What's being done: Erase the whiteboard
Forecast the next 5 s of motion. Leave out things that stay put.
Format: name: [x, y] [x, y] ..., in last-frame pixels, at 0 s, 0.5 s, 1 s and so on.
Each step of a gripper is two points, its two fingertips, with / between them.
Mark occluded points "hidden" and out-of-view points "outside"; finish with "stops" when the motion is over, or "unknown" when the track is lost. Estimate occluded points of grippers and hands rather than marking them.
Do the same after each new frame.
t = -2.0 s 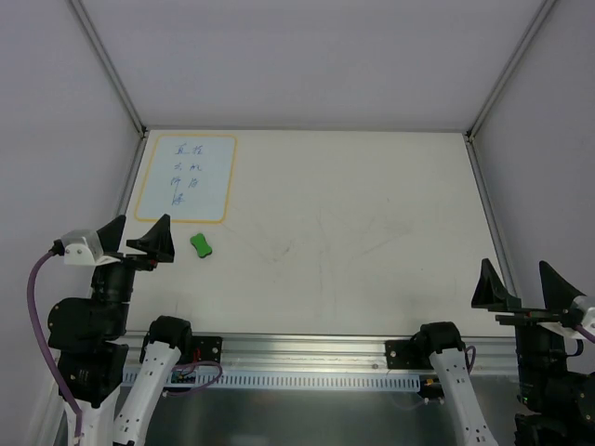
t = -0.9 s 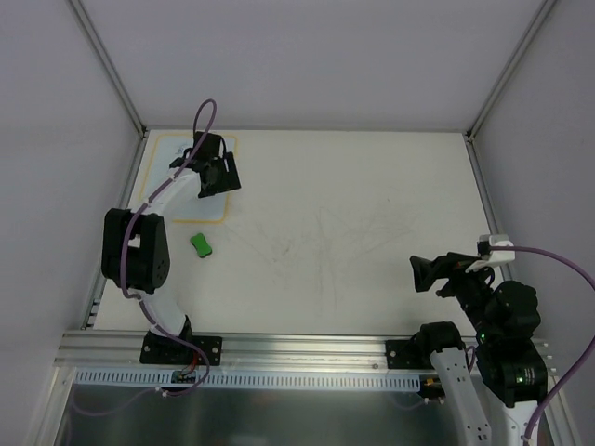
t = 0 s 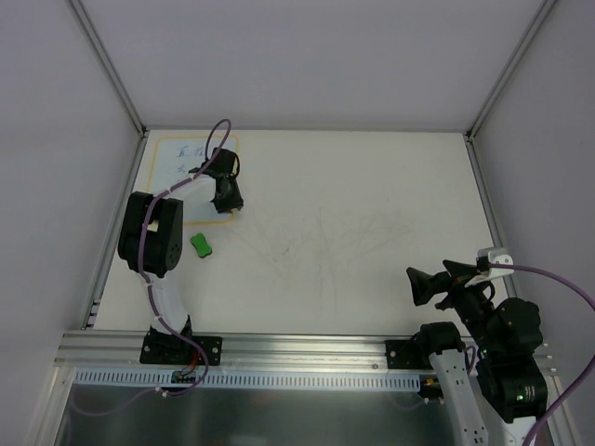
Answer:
yellow-framed whiteboard: [192, 179] [245, 211] [294, 249] [294, 249] [294, 249] [294, 249] [294, 249] [306, 249] stops
green bone-shaped eraser: [201, 245] [216, 280] hidden [216, 280] [216, 280] [216, 280] [216, 280] [216, 280] [216, 280] [215, 282] [223, 274]
robot's left gripper: [234, 211]/[240, 209] [306, 227]/[307, 227] [359, 272]/[362, 273] [316, 233]/[346, 235] [211, 218]/[239, 207] [189, 236]/[217, 225] [193, 238]/[220, 226] [201, 263]/[226, 247] [202, 286]/[224, 264] [204, 288]/[216, 274] [213, 275]/[221, 266]
robot's right gripper: [410, 268]/[444, 261] [411, 269]/[446, 262] [410, 264]/[444, 258] [409, 241]/[442, 245] [364, 237]/[391, 237] [337, 234]/[353, 231] [338, 234]/[344, 233] [353, 234]/[354, 234] [357, 235]/[358, 236] stops

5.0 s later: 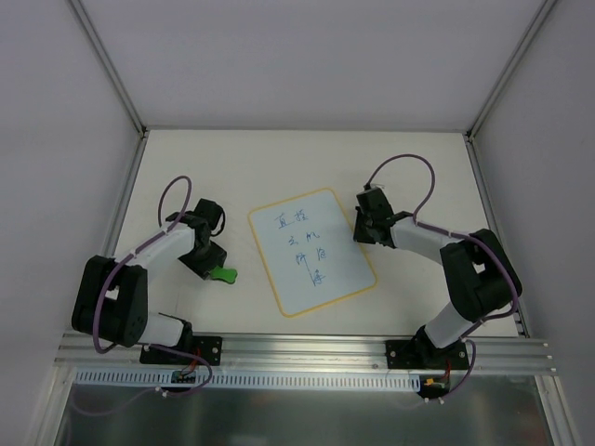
green bone-shaped eraser: [223, 274] [227, 262] [231, 249] [232, 244] [232, 245] [251, 230] [280, 217] [304, 218] [305, 223] [279, 227] [279, 229]
robot's left gripper: [212, 276]/[220, 268] [220, 241]/[235, 234] [221, 242]/[242, 232] [224, 247]/[237, 238] [227, 248]/[235, 242] [243, 232]/[251, 230] [271, 220]/[278, 220] [296, 218]/[303, 218] [309, 221]/[316, 223] [275, 229]/[282, 229] [275, 229]/[282, 230]

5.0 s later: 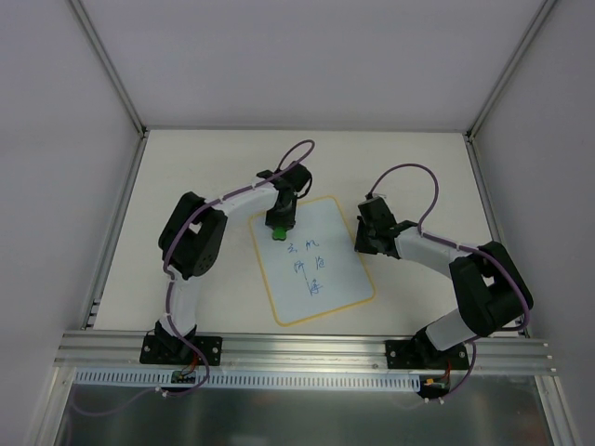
green bone-shaped eraser: [280, 229] [314, 236] [279, 251] [286, 256] [299, 263] [304, 262] [316, 267] [314, 270] [285, 260] [308, 282] [319, 297]
robot's left gripper: [278, 229]/[286, 230] [311, 237]/[318, 240] [276, 251]/[283, 252] [300, 262]/[307, 264] [304, 267]/[310, 270] [297, 239]/[303, 241] [311, 250]/[317, 253] [318, 275]/[324, 279] [284, 259]/[290, 261] [309, 279]/[315, 283] [321, 297]/[327, 302]

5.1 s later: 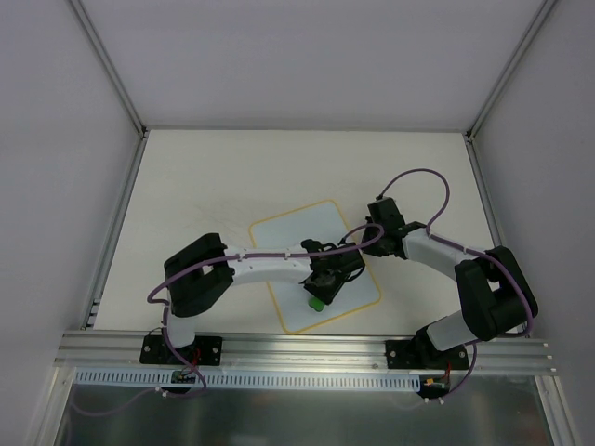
green bone-shaped eraser: [321, 299] [293, 259] [304, 269] [315, 285] [326, 300] [305, 291] [277, 276] [241, 249] [221, 233] stops
robot's left gripper: [320, 296]/[326, 300] [292, 258]/[299, 260] [308, 243]/[314, 247] [323, 269]/[328, 274] [327, 300]/[331, 305] [319, 296]/[324, 301] [274, 276]/[281, 279] [235, 243]/[243, 244] [217, 234]/[224, 232] [202, 239]/[231, 231] [184, 208]/[216, 198]
robot's right gripper: [362, 248]/[362, 248] [362, 249]/[362, 249] [363, 248]/[363, 248] [363, 249]/[363, 249] [363, 249]/[363, 249] [363, 249]/[363, 249] [362, 248]/[362, 248] [363, 248]/[363, 248] [363, 248]/[363, 248] [363, 247]/[363, 248] [370, 239]/[382, 242]

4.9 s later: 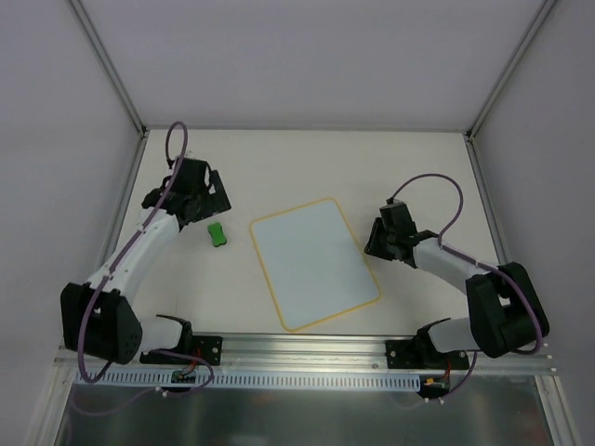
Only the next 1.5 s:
robot's left gripper: [192, 217]/[223, 206] [152, 206]/[189, 199] [117, 225]/[159, 222] [112, 234]/[155, 229]
robot's right gripper: [366, 248]/[373, 250] [400, 206]/[435, 211] [456, 228]/[499, 233] [459, 238]/[502, 243]

